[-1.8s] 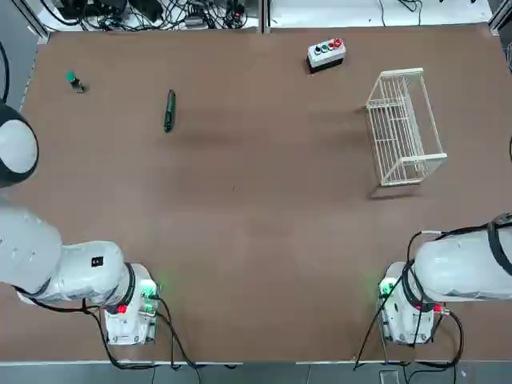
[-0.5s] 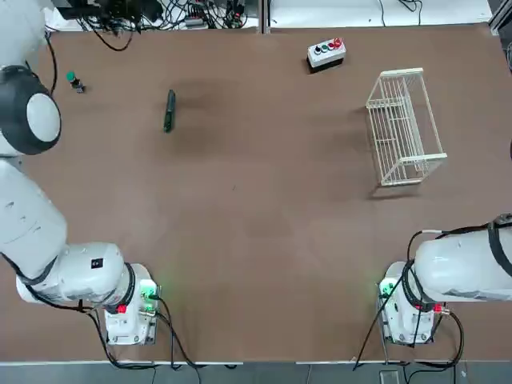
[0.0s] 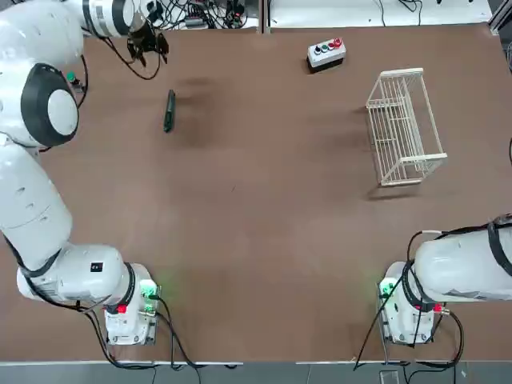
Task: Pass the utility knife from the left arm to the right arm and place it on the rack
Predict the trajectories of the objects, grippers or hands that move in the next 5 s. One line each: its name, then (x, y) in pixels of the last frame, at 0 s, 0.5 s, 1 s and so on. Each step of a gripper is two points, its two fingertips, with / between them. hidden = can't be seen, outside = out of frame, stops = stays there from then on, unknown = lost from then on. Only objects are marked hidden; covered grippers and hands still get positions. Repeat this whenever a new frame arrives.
dark green utility knife: (170, 111) (170, 111) (170, 111) (170, 111) (170, 111) (169, 111) (168, 106) (166, 83) (174, 49) (210, 33) (243, 24)
left gripper: (145, 66)/(166, 63) (154, 90)/(174, 86) (159, 102)/(177, 98) (160, 104)/(177, 101) (163, 106)/(175, 104) (165, 106)/(174, 104) (165, 102)/(172, 101) (162, 80)/(169, 78) (167, 51)/(173, 45) (202, 41)/(203, 31) (237, 33)/(233, 25)
right gripper: outside (435, 6)/(467, 5) (435, 7)/(467, 6) (435, 7)/(467, 6) (435, 7)/(467, 6) (435, 7)/(467, 6) (434, 7)/(466, 5) (431, 6)/(463, 4) (428, 6)/(460, 4) (411, 8)/(440, 3) (384, 17)/(400, 4)

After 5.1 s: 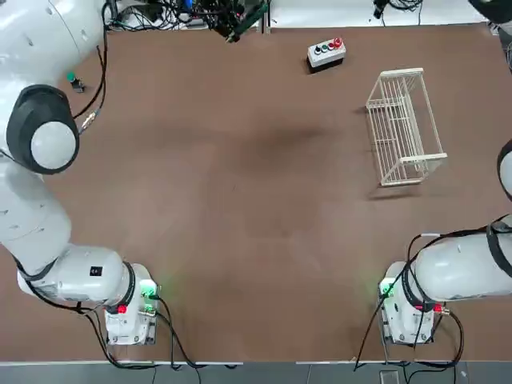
dark green utility knife: (248, 22) (258, 27) (264, 31) (266, 30) stops
left gripper: (242, 32)/(238, 24) (251, 37)/(247, 29) (257, 41)/(253, 33) (258, 40)/(254, 32) (259, 40)/(255, 32) stops
right gripper: (376, 18)/(388, 3) (341, 22)/(349, 3) (313, 24)/(321, 2) (295, 30)/(302, 5) (279, 35)/(287, 8) (269, 44)/(279, 14) (270, 43)/(279, 15) (270, 43)/(278, 16) (272, 39)/(276, 21) (274, 34)/(274, 24) (274, 34)/(274, 24)

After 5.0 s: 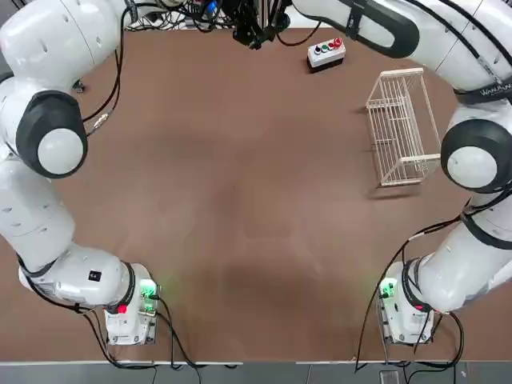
dark green utility knife: (270, 30) (271, 30) (274, 30) (324, 16) (379, 35) (412, 62) (407, 82) (408, 88) (407, 94) (406, 99) (405, 106)
left gripper: (262, 42)/(258, 34) (256, 50)/(262, 27) (248, 45)/(255, 15) (218, 42)/(225, 14) outside outside outside outside outside outside outside
right gripper: (274, 34)/(274, 24) (274, 34)/(274, 24) (278, 34)/(277, 24) (326, 20)/(321, 12) (382, 39)/(375, 31) (417, 67)/(410, 58) (412, 86)/(406, 78) (410, 92)/(409, 83) (406, 98)/(410, 91) (404, 101)/(410, 96) (401, 108)/(410, 105)

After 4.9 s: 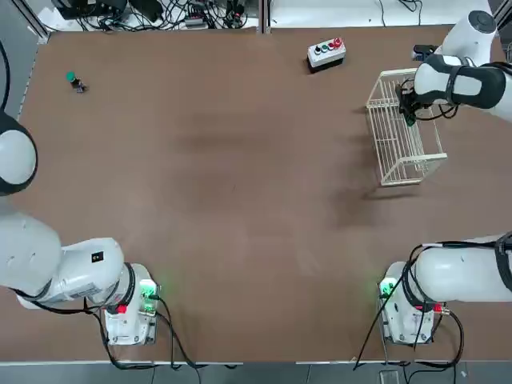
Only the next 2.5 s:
right gripper: (402, 107)/(410, 104) (398, 111)/(413, 110) (401, 101)/(423, 101) (420, 59)/(448, 60) (439, 17)/(470, 19) (443, 5)/(476, 6)

